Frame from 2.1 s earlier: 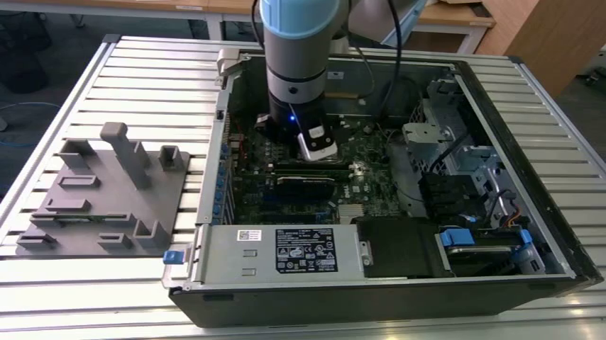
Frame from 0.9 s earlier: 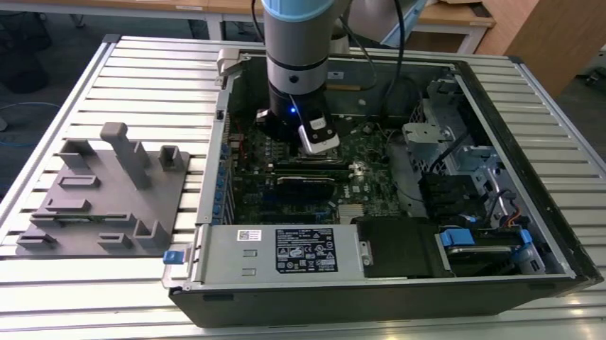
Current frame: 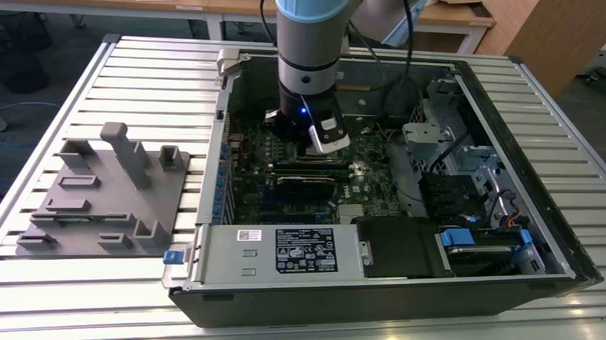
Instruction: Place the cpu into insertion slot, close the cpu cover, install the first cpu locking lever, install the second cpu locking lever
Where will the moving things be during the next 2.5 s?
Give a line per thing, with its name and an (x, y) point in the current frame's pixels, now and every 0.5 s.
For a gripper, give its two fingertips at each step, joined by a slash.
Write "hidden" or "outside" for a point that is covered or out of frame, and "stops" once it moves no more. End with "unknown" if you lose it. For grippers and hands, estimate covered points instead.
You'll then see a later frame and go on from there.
gripper: (304, 154)/(304, 154) (311, 154)/(311, 154) (312, 152)/(312, 152) (311, 149)/(311, 149) (312, 146)/(312, 146) (315, 145)/(315, 145)

